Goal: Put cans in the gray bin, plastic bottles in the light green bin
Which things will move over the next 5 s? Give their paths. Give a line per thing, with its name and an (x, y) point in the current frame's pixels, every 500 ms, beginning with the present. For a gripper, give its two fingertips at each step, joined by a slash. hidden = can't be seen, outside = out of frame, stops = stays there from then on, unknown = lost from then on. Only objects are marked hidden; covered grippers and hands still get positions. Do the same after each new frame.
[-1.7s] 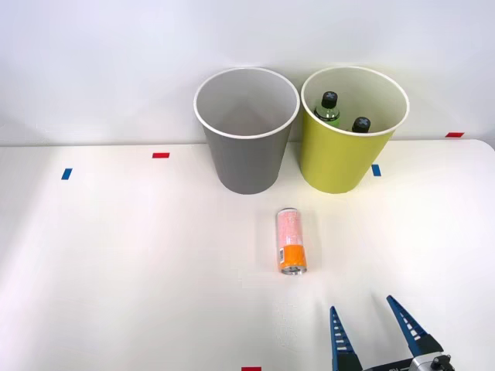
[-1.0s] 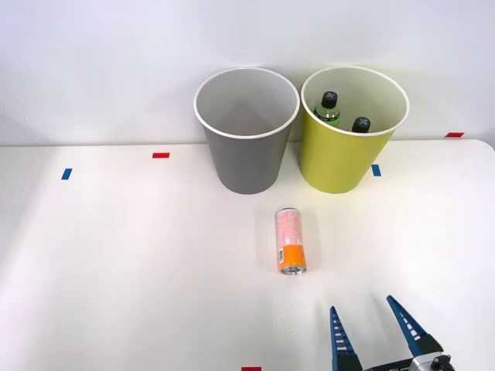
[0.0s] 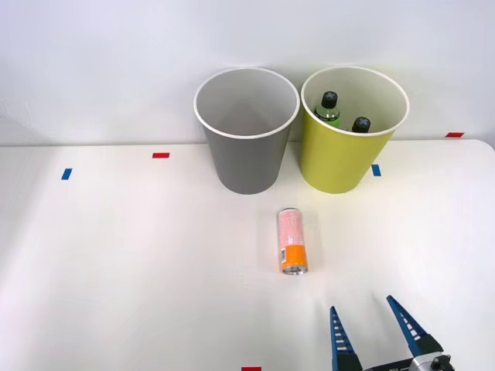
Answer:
robot's right gripper: (336, 309)/(389, 299) (336, 309)/(389, 299) (333, 307)/(385, 295) (339, 283)/(392, 277) (322, 273)/(373, 272) (296, 249)/(345, 253) (292, 246)/(341, 254) (286, 236)/(333, 248) (277, 233)/(323, 239) (265, 232)/(311, 240) (266, 227)/(311, 236)

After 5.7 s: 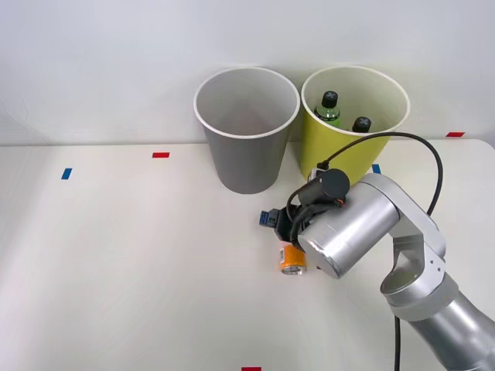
pink and orange can: (292, 241) (292, 241) (292, 241) (290, 241) (289, 241) (289, 240) (308, 237) (331, 222) (354, 206) (373, 189) (337, 130)
robot's right gripper: (272, 225)/(317, 235) (265, 219)/(309, 231) (267, 222)/(311, 232) (263, 219)/(306, 229) (276, 220)/(297, 224) (288, 223)/(289, 223) (303, 216)/(304, 216) (350, 229)/(352, 229) (379, 202)/(380, 202) (371, 158)/(373, 158) (340, 108)/(341, 107)

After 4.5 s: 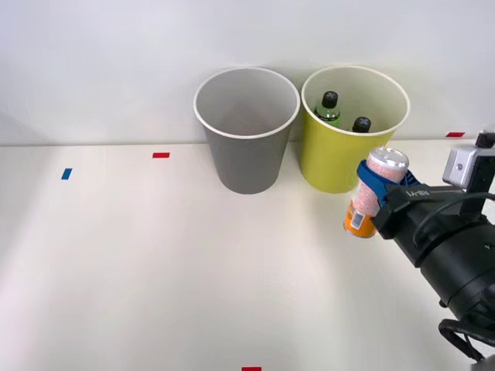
pink and orange can: (375, 192) (339, 134) (305, 82) (281, 73) (257, 63) (241, 57) hidden hidden hidden hidden hidden
robot's right gripper: (372, 161)/(374, 161) (341, 113)/(343, 112) (299, 39)/(300, 39) (251, 22)/(253, 22) (232, 24)/(233, 24) (229, 31)/(240, 29) (208, 29)/(260, 20) (213, 23)/(265, 13) (234, 52)/(288, 37) (316, 128)/(365, 122) (351, 155)/(402, 157)

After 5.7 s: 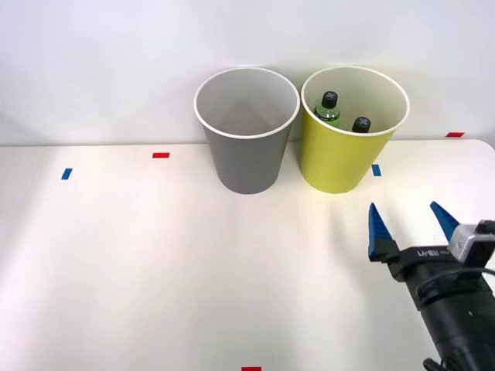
robot's right gripper: (377, 209)/(433, 208) (378, 250)/(436, 247) (365, 285)/(425, 274) (360, 310)/(419, 297) (353, 315)/(412, 306) stops

